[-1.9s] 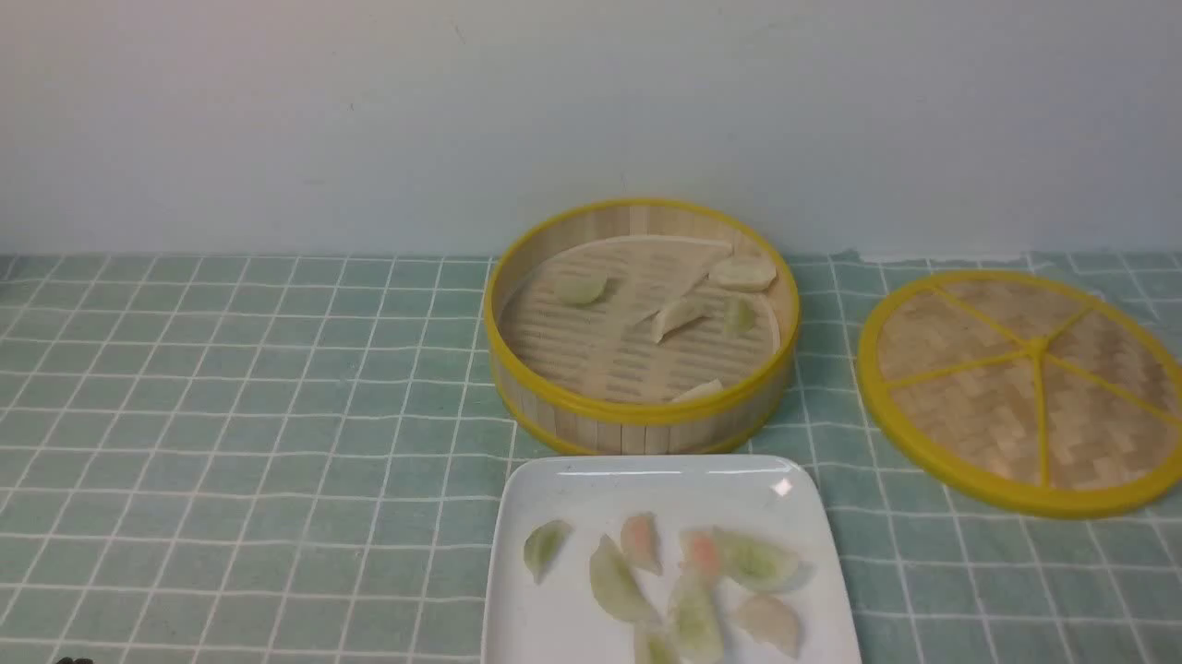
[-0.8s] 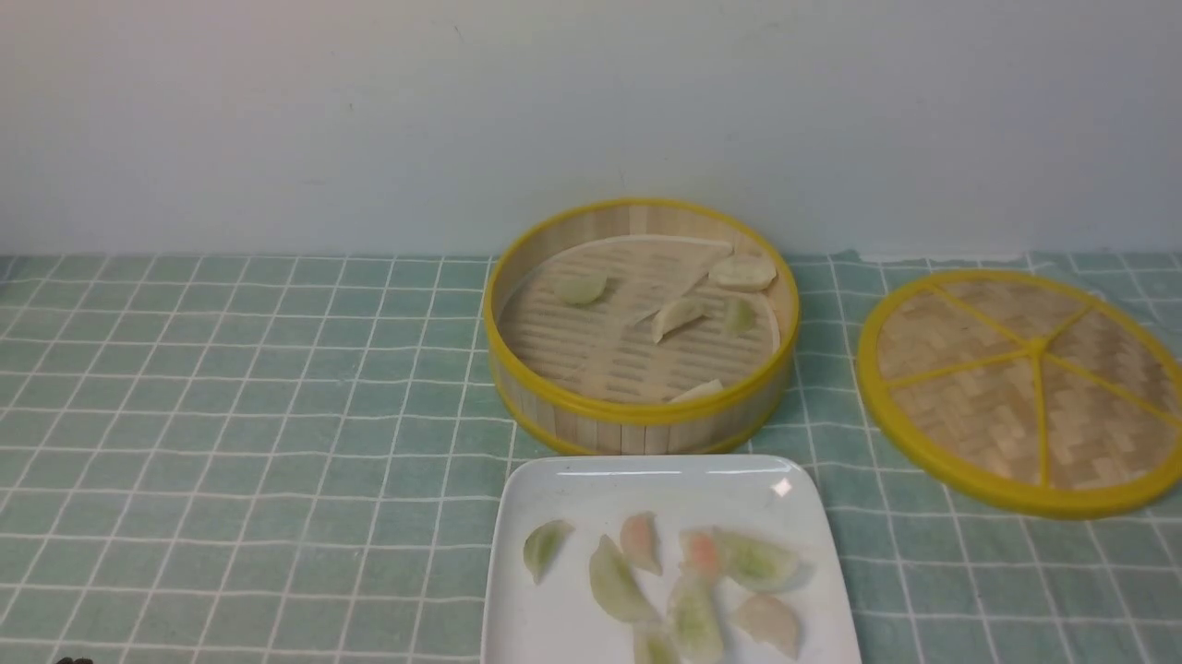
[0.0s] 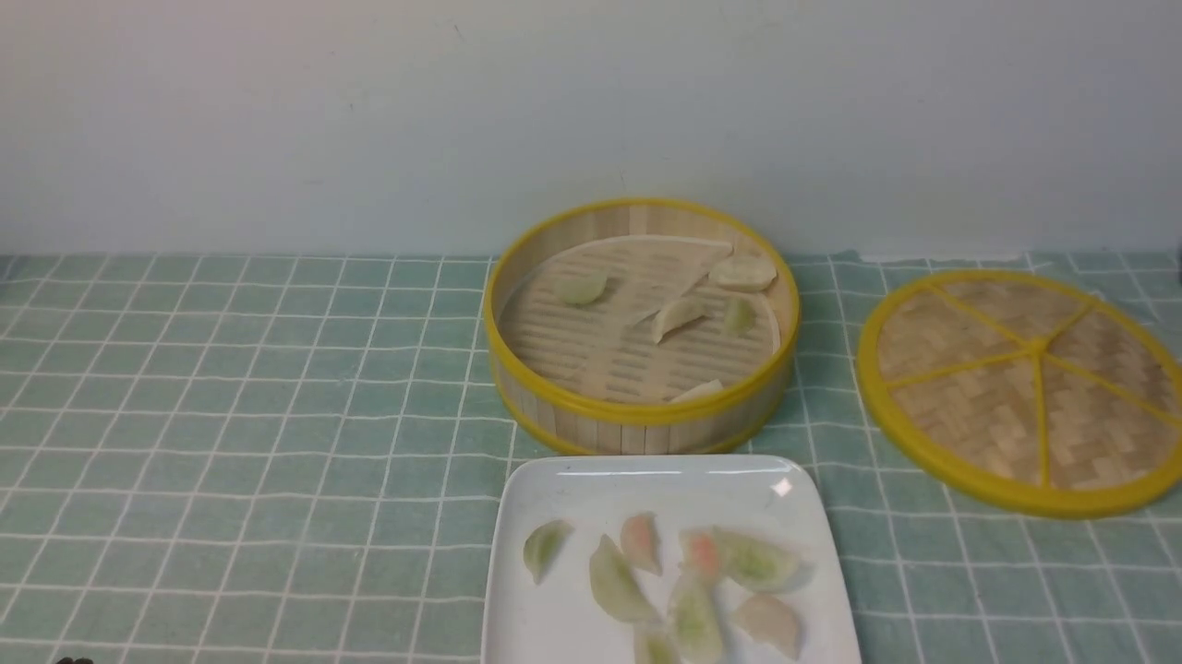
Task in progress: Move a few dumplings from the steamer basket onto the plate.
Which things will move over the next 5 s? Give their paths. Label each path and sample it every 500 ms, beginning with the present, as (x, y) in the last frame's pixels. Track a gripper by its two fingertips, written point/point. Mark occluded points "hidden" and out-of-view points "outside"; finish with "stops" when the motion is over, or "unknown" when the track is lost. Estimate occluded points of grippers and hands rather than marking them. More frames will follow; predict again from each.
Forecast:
white dumpling: (698, 395) (698, 395) (698, 395) (698, 395) (694, 392) (684, 346) (679, 314) (681, 398) (684, 483) (685, 516) (685, 516)
robot's right gripper: outside (855, 200)/(857, 199) (684, 316)/(720, 302) (668, 396)/(726, 374) (661, 408)/(702, 394) (692, 312)/(711, 305) (671, 377)/(690, 369) (671, 504)/(690, 494) (640, 332)/(699, 302) (706, 310)/(761, 292) (709, 324)/(758, 307)

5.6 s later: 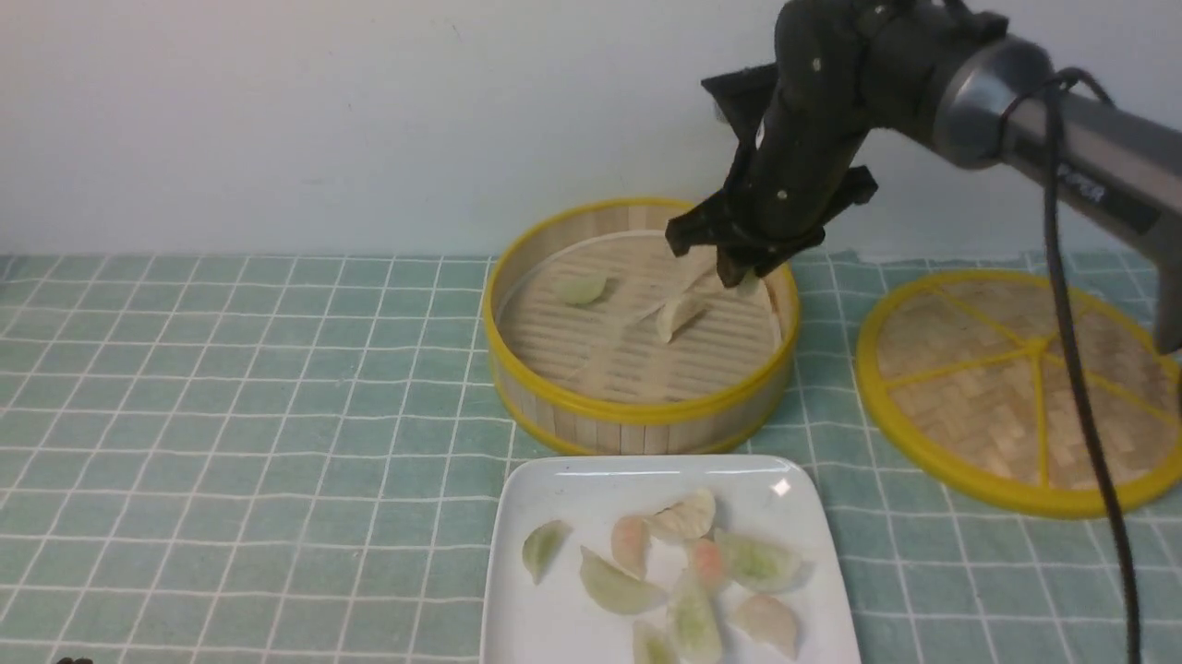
small green dumpling: (746, 280) (754, 456) (762, 518) (774, 500) stops
robot's right gripper: (731, 279)/(753, 272) (691, 471)/(714, 458) (732, 506)/(770, 480) (810, 296)/(826, 289) (1057, 72)/(1057, 72) (1063, 136)/(1063, 136) outside outside outside outside outside

